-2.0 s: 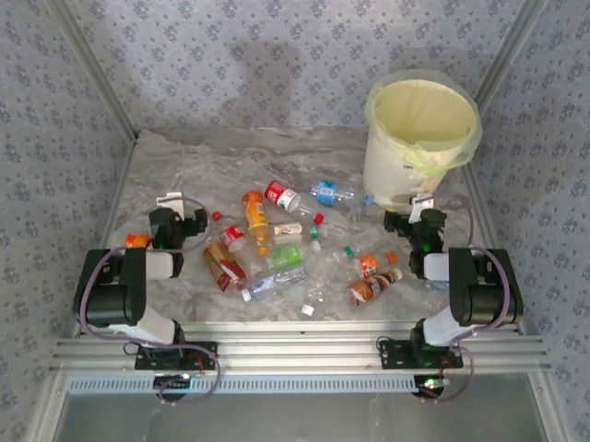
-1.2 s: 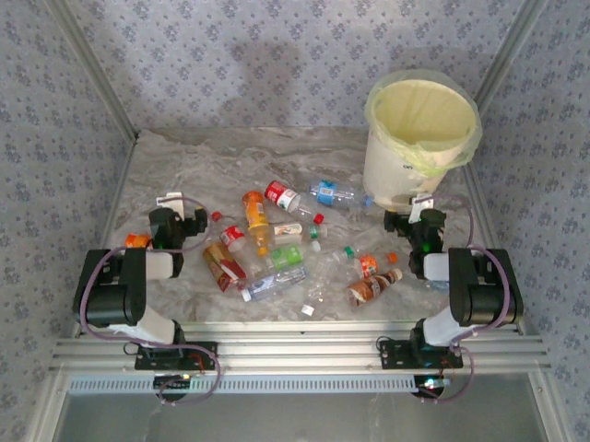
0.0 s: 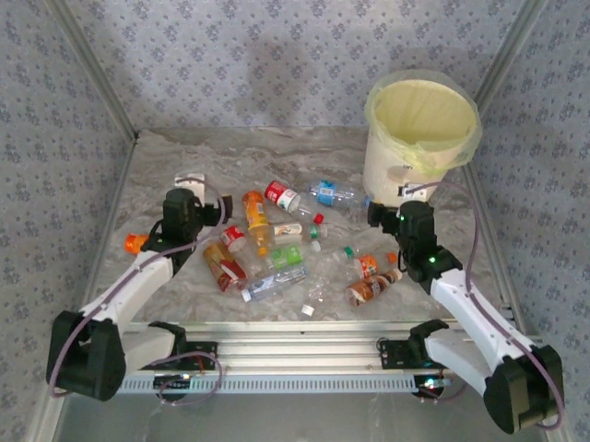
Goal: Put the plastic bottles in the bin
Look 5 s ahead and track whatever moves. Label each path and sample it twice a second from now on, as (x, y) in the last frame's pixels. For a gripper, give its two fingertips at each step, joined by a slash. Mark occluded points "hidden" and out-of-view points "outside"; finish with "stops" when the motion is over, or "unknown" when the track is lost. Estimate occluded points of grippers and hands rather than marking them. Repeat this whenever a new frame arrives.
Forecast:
brown-label bottle: (373, 287) (373, 287) (374, 286) (375, 285) (375, 284) (381, 287) (386, 289) (392, 281) (402, 254) (407, 211) (413, 143)
robot's left gripper: (191, 196)/(224, 196) (257, 227)/(283, 241) (283, 238)/(302, 261) (291, 249)/(308, 275) (295, 253)/(311, 280) (296, 255)/(312, 283) (296, 255)/(312, 283) (296, 256)/(312, 284) (297, 255)/(313, 282) (303, 208)/(327, 237) (298, 178)/(323, 203)
robot's right gripper: (378, 202)/(413, 206) (390, 245)/(420, 260) (385, 267)/(405, 284) (381, 277)/(396, 293) (380, 271)/(392, 286) (384, 272)/(396, 290) (386, 275)/(397, 290) (394, 266)/(406, 279) (401, 237)/(416, 246) (402, 193)/(421, 198) (410, 123)/(430, 127)

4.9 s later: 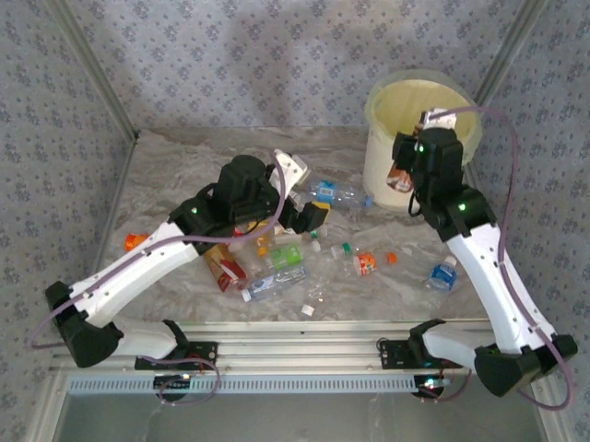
brown-label bottle: (410, 155) (425, 108) (433, 98) (420, 120) (417, 128) hidden hidden hidden hidden hidden hidden
robot's left gripper: (301, 179)/(327, 206) (294, 183)/(317, 210) (293, 182)/(316, 209) (295, 187)/(318, 213) (297, 187)/(319, 213) (297, 188)/(319, 214) (297, 187)/(318, 214) (298, 189)/(318, 218) (305, 200)/(323, 233) (305, 200)/(322, 234) (311, 209)/(328, 243)
robot's right gripper: (406, 136)/(427, 139) (427, 82)/(447, 86) (431, 84)/(447, 89) (411, 112)/(426, 116) (403, 130)/(419, 134) (400, 127)/(423, 134) (410, 107)/(435, 114) (389, 105)/(419, 108) (379, 175)/(407, 178) (384, 232)/(408, 242) (377, 255)/(396, 272)

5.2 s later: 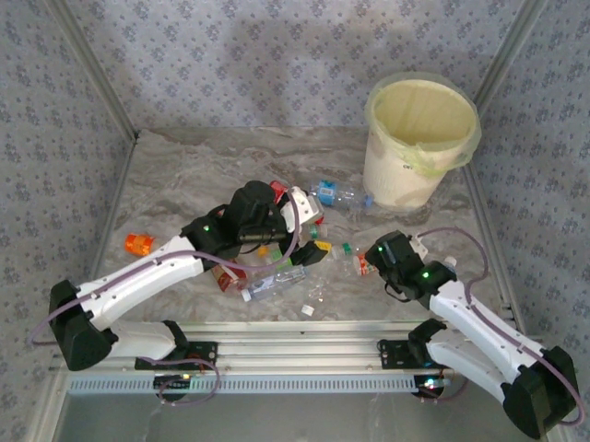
clear bottle with orange label and cap: (368, 263) (368, 263) (368, 263) (368, 262) (383, 266) (392, 273) (393, 270) (392, 233) (396, 183) (421, 122) (433, 104)
robot's left gripper: (313, 210)/(329, 245) (320, 219)/(335, 252) (323, 223)/(337, 257) (323, 225)/(338, 258) (323, 225)/(338, 258) (323, 225)/(338, 258) (323, 225)/(337, 259) (321, 218)/(337, 252) (303, 204)/(324, 238) (300, 200)/(324, 233) (306, 208)/(327, 241)
robot's right gripper: (374, 254)/(391, 272) (370, 253)/(384, 272) (363, 253)/(377, 270) (362, 251)/(377, 270) (378, 259)/(394, 276) (381, 262)/(403, 275) (383, 265)/(401, 273) (389, 235)/(407, 241) (386, 176)/(408, 177) (418, 109)/(439, 113) (430, 91)/(448, 98)

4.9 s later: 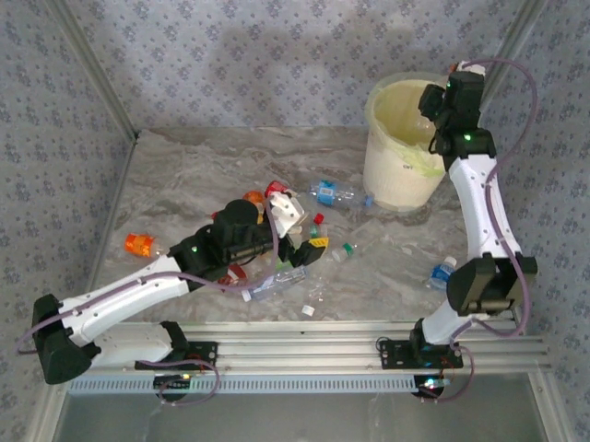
clear bottle with orange label and cap: (437, 102) (419, 111) (411, 123) (410, 134) hidden hidden hidden hidden hidden hidden hidden
robot's left gripper: (304, 205)/(326, 238) (308, 207)/(329, 240) (310, 212)/(329, 246) (312, 214)/(331, 248) (313, 214)/(331, 249) (313, 214)/(331, 249) (313, 214)/(331, 249) (311, 213)/(330, 248) stops
robot's right gripper: (433, 92)/(452, 99) (413, 106)/(429, 111) (401, 131)/(416, 136) (396, 143)/(413, 149) (394, 144)/(413, 151) (393, 142)/(416, 150) (407, 117)/(432, 126) (410, 110)/(437, 120) (387, 175)/(415, 182) (363, 234)/(389, 240) (333, 258)/(357, 263)

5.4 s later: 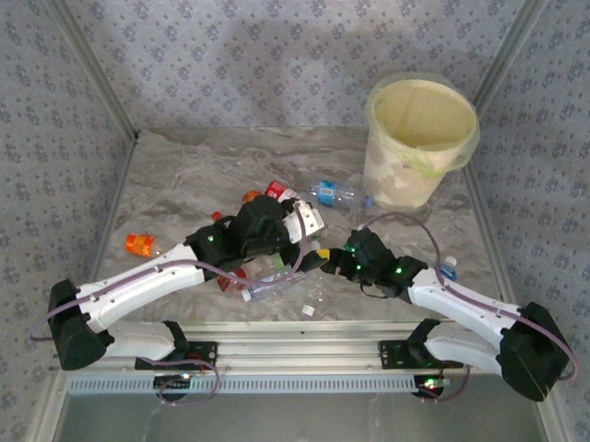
clear bottle with white cap: (320, 284) (320, 284) (318, 285) (331, 278) (354, 258) (372, 212) (384, 157) (412, 113) (434, 94) (442, 103) (437, 116)
robot's left gripper: (309, 214)/(326, 250) (310, 215)/(327, 251) (310, 216)/(327, 252) (310, 216)/(327, 252) (310, 216)/(327, 252) (310, 213)/(329, 248) (307, 210)/(329, 242) stops
robot's right gripper: (324, 261)/(349, 268) (317, 267)/(341, 275) (312, 268)/(332, 274) (319, 267)/(338, 271) (355, 245)/(374, 249) (369, 196)/(392, 196) (380, 136)/(406, 135) (412, 84)/(439, 86) (443, 69)/(469, 74) (449, 86)/(473, 91) (435, 107)/(458, 110)

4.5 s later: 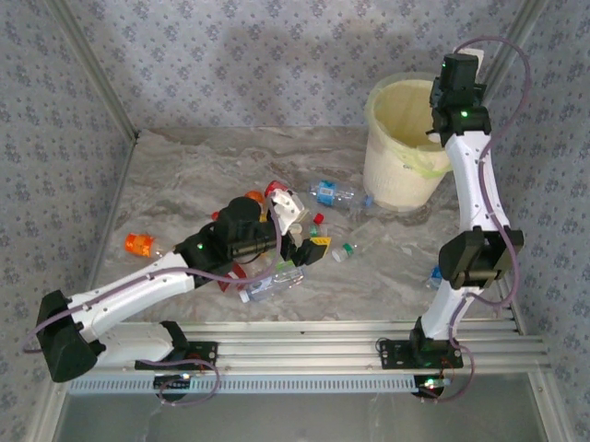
clear bottle with white cap: (442, 103) (437, 116) (423, 128) hidden hidden hidden hidden hidden hidden hidden hidden
robot's left gripper: (308, 208)/(329, 239) (309, 208)/(329, 239) (313, 210)/(332, 243) (317, 216)/(334, 250) stops
robot's right gripper: (449, 86)/(473, 91) (435, 107)/(457, 110) (416, 126)/(440, 131) (412, 123)/(444, 131) (423, 118)/(461, 129) (408, 171)/(445, 184) (383, 214)/(416, 227) (373, 221)/(400, 240) (360, 226)/(383, 246) (355, 224)/(374, 243) (358, 224)/(374, 241)

